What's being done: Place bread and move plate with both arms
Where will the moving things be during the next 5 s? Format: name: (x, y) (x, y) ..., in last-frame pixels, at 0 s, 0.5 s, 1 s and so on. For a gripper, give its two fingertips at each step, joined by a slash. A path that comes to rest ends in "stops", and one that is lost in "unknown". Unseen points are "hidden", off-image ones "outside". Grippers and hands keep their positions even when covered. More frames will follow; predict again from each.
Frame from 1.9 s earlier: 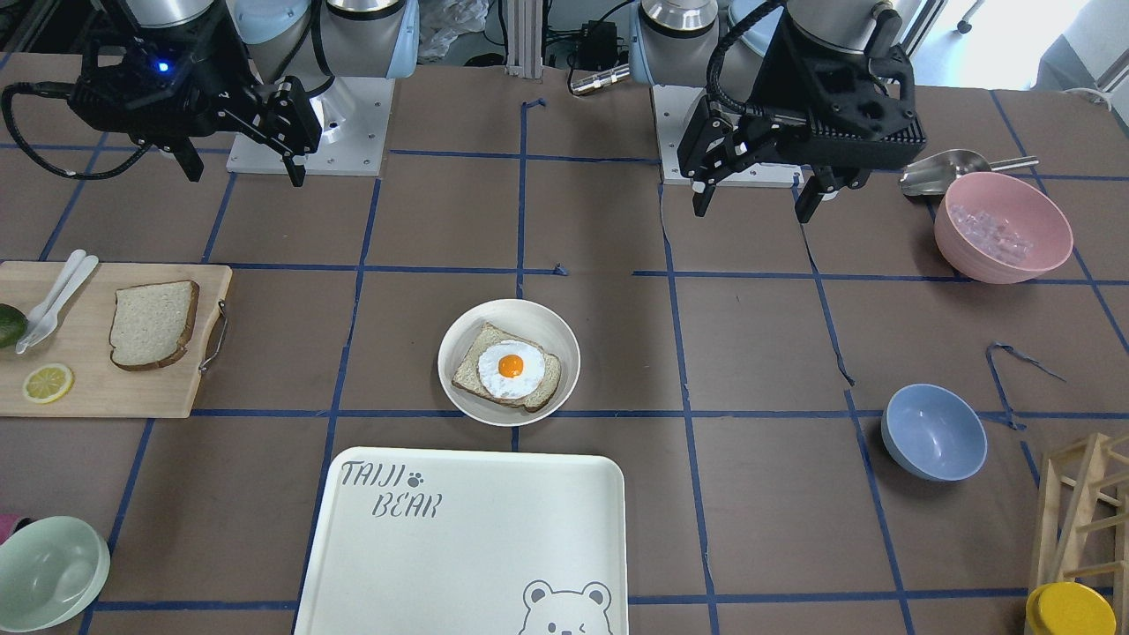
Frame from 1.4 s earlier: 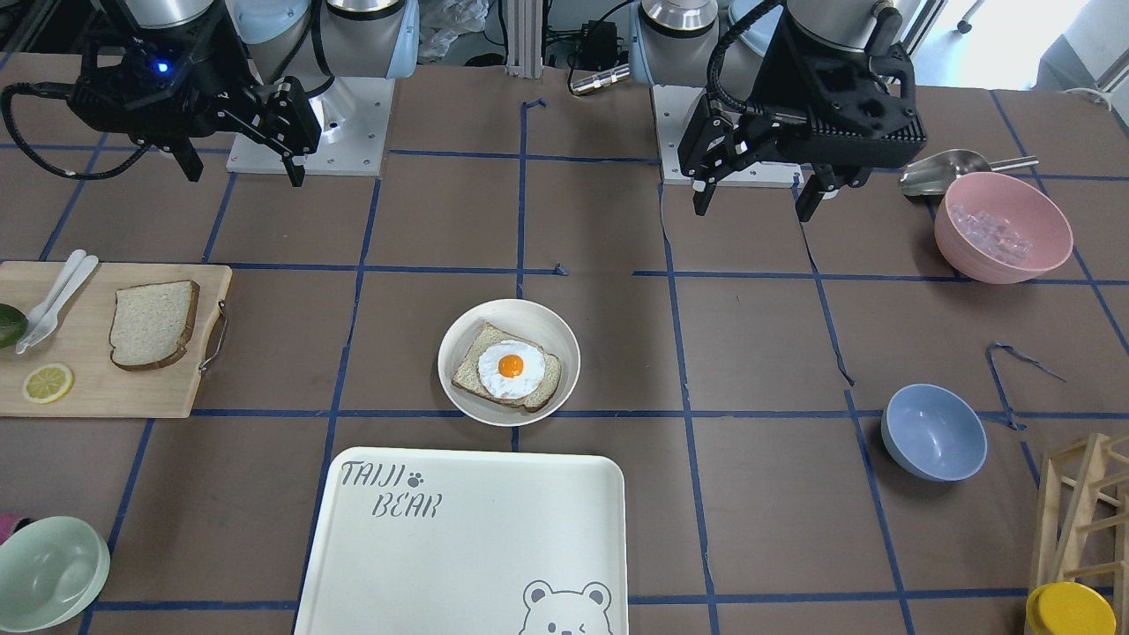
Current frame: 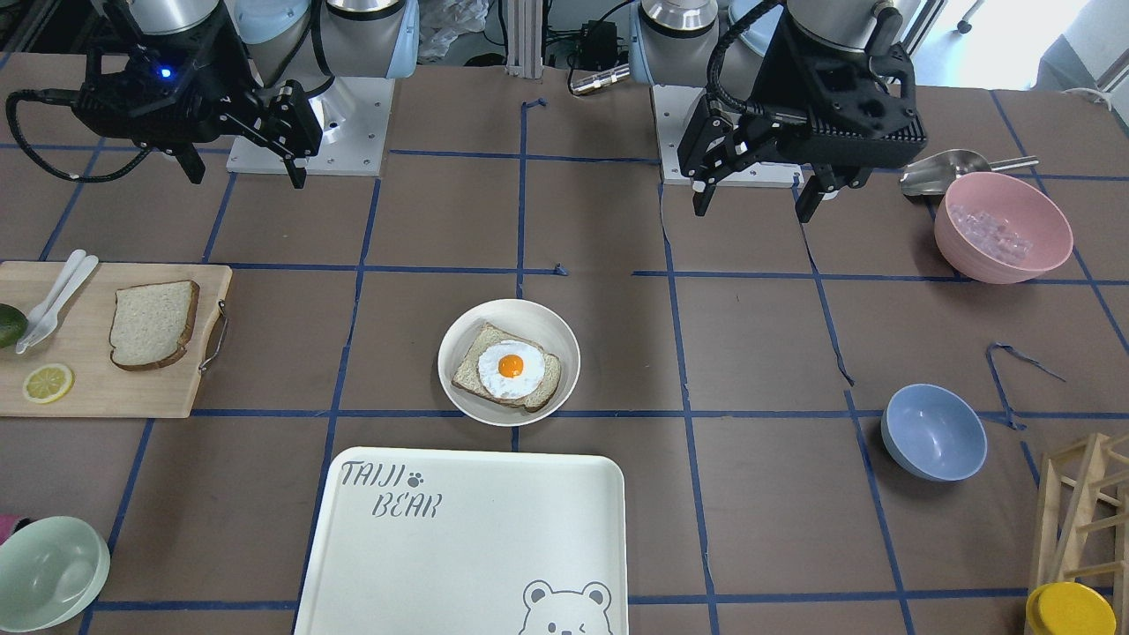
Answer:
robot's right gripper: (299, 183)/(206, 179) (299, 184)/(206, 179) (298, 184)/(205, 179) (294, 201)/(201, 196) (294, 253)/(207, 250) (241, 307)/(175, 301) (214, 330)/(164, 321) (201, 337)/(159, 329) (200, 341)/(160, 333) (194, 345)/(156, 339) (191, 346)/(157, 341)

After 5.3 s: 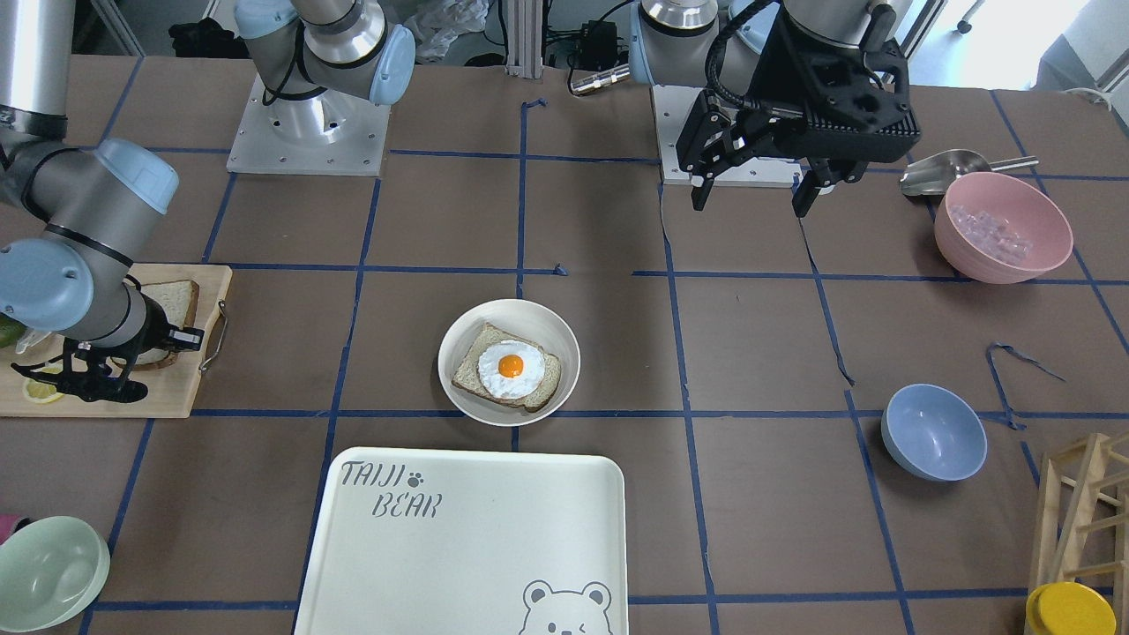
plain bread slice: (153, 325) (152, 315) (188, 305) (291, 293) (434, 318) (497, 333) (509, 340) (516, 352) (513, 358) (509, 365) (508, 367)
robot's left gripper: (792, 212)/(699, 206) (791, 212)/(699, 206) (792, 212)/(699, 207) (792, 212)/(699, 206) (791, 212)/(699, 206) (792, 212)/(699, 207) (792, 212)/(700, 207) (786, 229)/(695, 223) (780, 241)/(690, 236) (780, 241)/(690, 235) (749, 267)/(669, 263)
robot's right gripper: (178, 344)/(172, 343) (167, 334)/(161, 333) (167, 302)/(164, 302) (297, 294)/(293, 293) (461, 314)/(458, 312) (512, 334)/(509, 332) (517, 341)/(514, 340) (524, 361)/(521, 359) (530, 375)/(524, 373) (546, 378)/(494, 358) (509, 354)/(436, 347)

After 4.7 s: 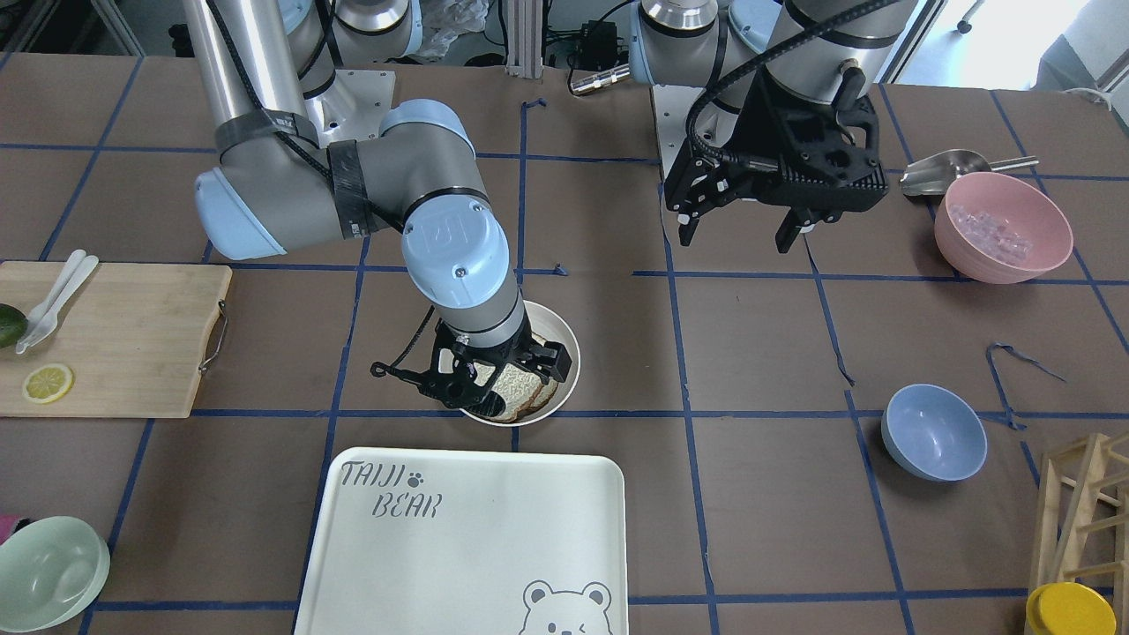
plain bread slice: (508, 367) (508, 367) (508, 367) (509, 367) (510, 367) (511, 367) (516, 369) (518, 373) (501, 382) (501, 423) (495, 489)
round white plate: (508, 362) (508, 362) (508, 362) (509, 362) (511, 362) (513, 362) (518, 363) (520, 366) (508, 374) (509, 416) (505, 480)
bread slice with fried egg: (508, 369) (508, 369) (508, 369) (509, 369) (510, 369) (511, 369) (517, 371) (520, 375) (510, 385) (511, 428) (506, 492)
robot's left gripper: (774, 248)/(686, 242) (733, 278)/(657, 278) (672, 301)/(609, 310) (634, 315)/(578, 327) (622, 323)/(568, 337) (610, 335)/(571, 344) (592, 343)/(586, 344) (591, 347)/(586, 347) (580, 352)/(577, 353) (589, 389)/(586, 389) (583, 480)/(580, 480)
robot's right gripper: (543, 374)/(479, 353) (477, 337)/(399, 335) (372, 268)/(287, 274) (315, 255)/(226, 255) (308, 244)/(217, 244) (308, 242)/(217, 242) (309, 241)/(218, 241) (308, 236)/(218, 236) (293, 233)/(201, 230) (295, 224)/(203, 221) (299, 218)/(208, 216)

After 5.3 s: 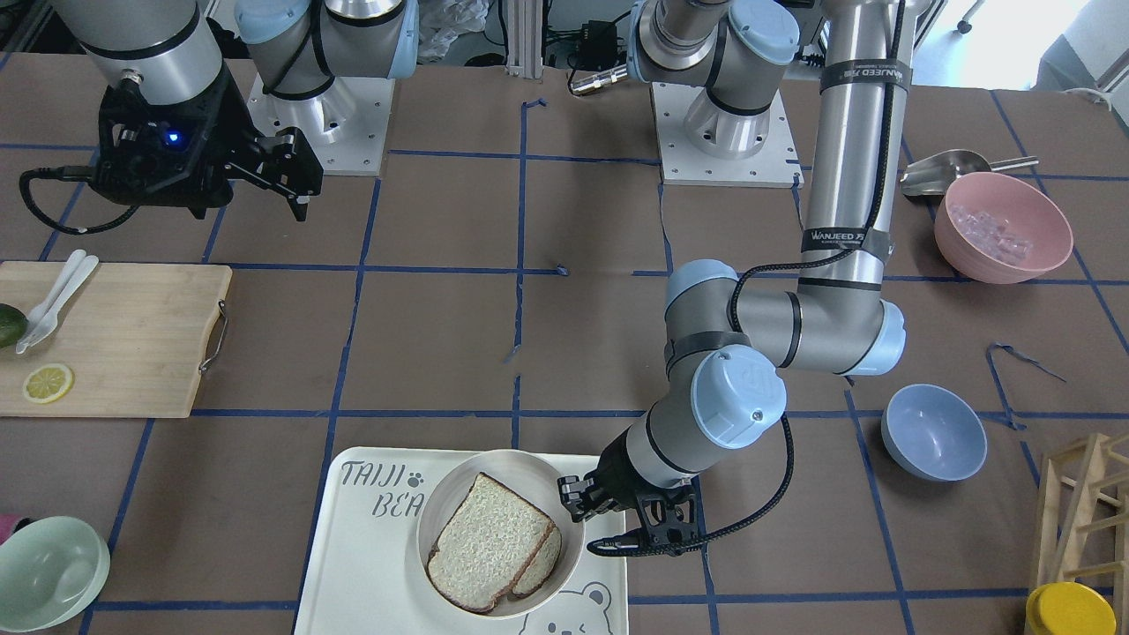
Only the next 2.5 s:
robot's left gripper: (580, 512)/(577, 512) (578, 526)/(575, 526) (606, 507)/(561, 510) (649, 398)/(579, 400) (707, 245)/(630, 242) (747, 200)/(663, 194)

